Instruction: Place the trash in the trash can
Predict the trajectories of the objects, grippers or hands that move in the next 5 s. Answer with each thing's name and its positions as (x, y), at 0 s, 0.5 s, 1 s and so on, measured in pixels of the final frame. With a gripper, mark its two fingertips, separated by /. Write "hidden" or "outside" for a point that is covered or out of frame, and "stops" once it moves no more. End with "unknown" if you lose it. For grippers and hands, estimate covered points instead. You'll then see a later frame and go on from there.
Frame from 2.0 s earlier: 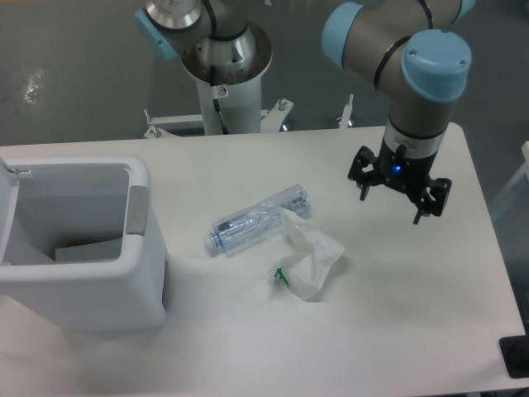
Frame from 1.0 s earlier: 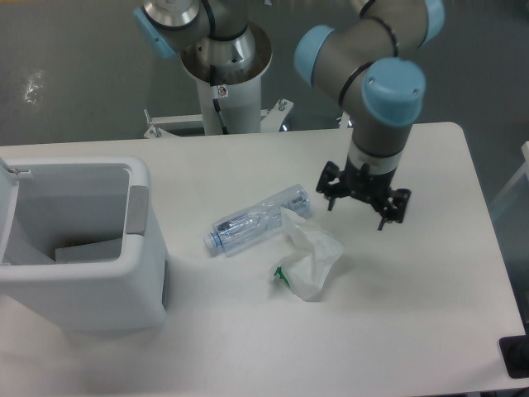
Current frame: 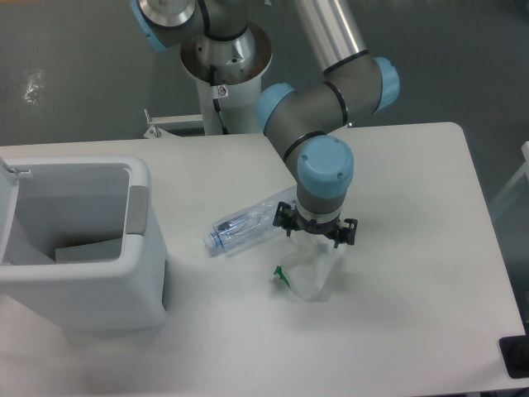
white plastic wrapper with green label: (309, 258) (308, 259) (301, 258) (288, 259) (287, 283) (274, 290) (197, 250) (93, 208) (54, 201) (73, 228) (93, 246)
gripper: (335, 244)/(292, 233) (333, 245)/(290, 240) (313, 248)/(304, 247) (309, 250)/(309, 250) (319, 274)/(319, 274) (316, 286)/(316, 286) (248, 254)/(248, 254) (141, 213)/(141, 213) (91, 207)/(88, 206) (130, 215)/(67, 190) (183, 217)/(118, 199)

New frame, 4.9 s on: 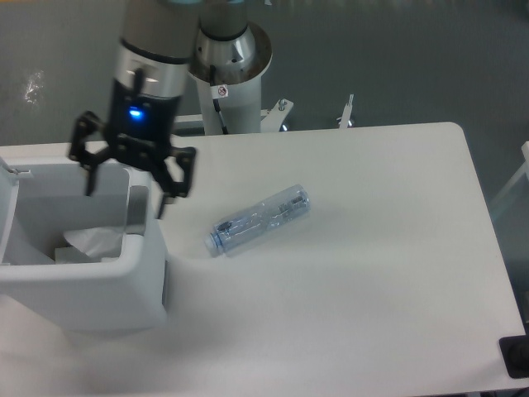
clear plastic bottle: (259, 220) (259, 220) (259, 220) (259, 220) (259, 220) (259, 220) (259, 220) (264, 226) (273, 232) (279, 254) (258, 272)
gripper: (151, 215)/(87, 193) (290, 222)/(229, 213) (305, 234)/(254, 226) (281, 231)/(241, 212) (250, 238)/(219, 209) (240, 246)/(212, 216) (240, 251)/(212, 222) (238, 258)/(218, 240) (240, 258)/(226, 245) (264, 284)/(244, 272) (265, 301)/(238, 286)

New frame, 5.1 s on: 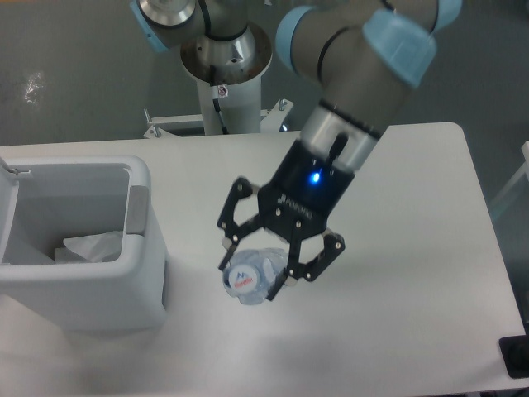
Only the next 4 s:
clear plastic bottle: (255, 274) (193, 225) (87, 176) (57, 182) (43, 206) (48, 229) (46, 234) stops
gripper: (263, 296)/(236, 279) (195, 233)/(166, 207) (70, 174)/(42, 139) (22, 161)/outside (8, 222)/outside (36, 230)/outside (152, 247)/(100, 192) (321, 255)/(264, 215) (415, 257)/(358, 237)

